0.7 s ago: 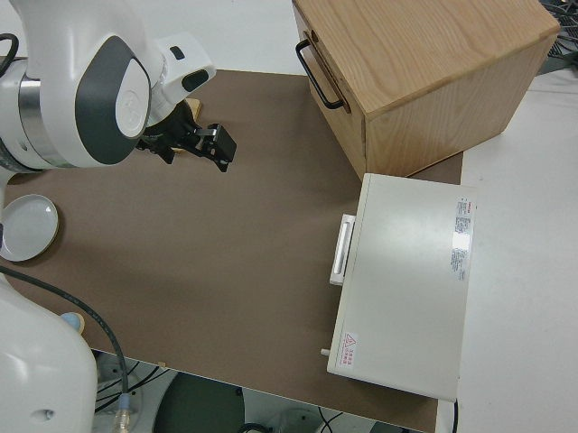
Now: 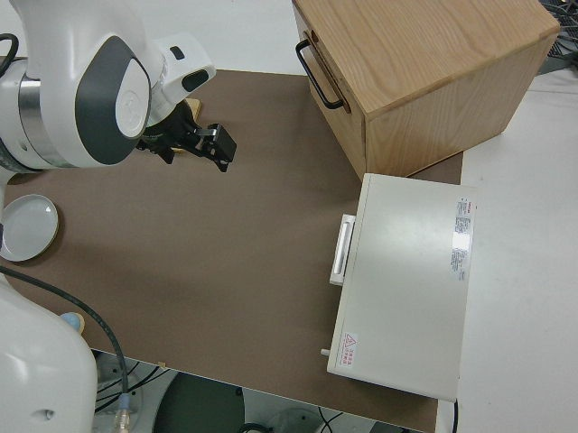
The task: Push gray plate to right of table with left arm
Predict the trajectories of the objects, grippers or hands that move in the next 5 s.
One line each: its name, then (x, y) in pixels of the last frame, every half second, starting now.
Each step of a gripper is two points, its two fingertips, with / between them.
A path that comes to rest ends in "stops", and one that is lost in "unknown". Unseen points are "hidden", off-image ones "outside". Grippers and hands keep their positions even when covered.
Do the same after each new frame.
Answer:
gray plate: (26, 228) (26, 228) (26, 228) (26, 228) (26, 228) (26, 228) (26, 228) (27, 228) (27, 228) (40, 231) (52, 234)

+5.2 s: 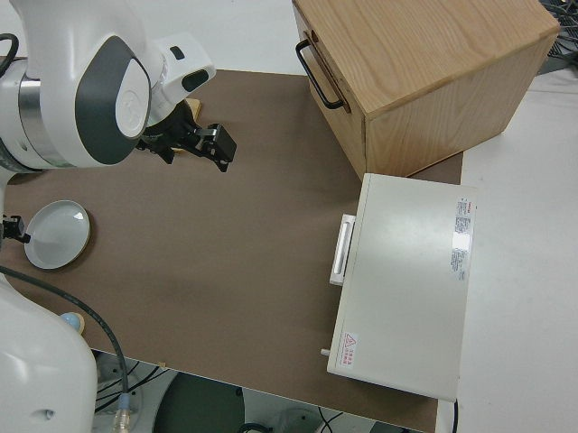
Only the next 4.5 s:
gray plate: (57, 235) (91, 240) (125, 246) (153, 251) (170, 253) (175, 254) stops
left gripper: (30, 237)/(28, 241) (63, 245)/(61, 249) (95, 252)/(93, 257) (121, 258)/(119, 262) (138, 260)/(136, 264) (139, 255)/(129, 262) (135, 248)/(115, 258) (132, 242)/(101, 254) outside outside

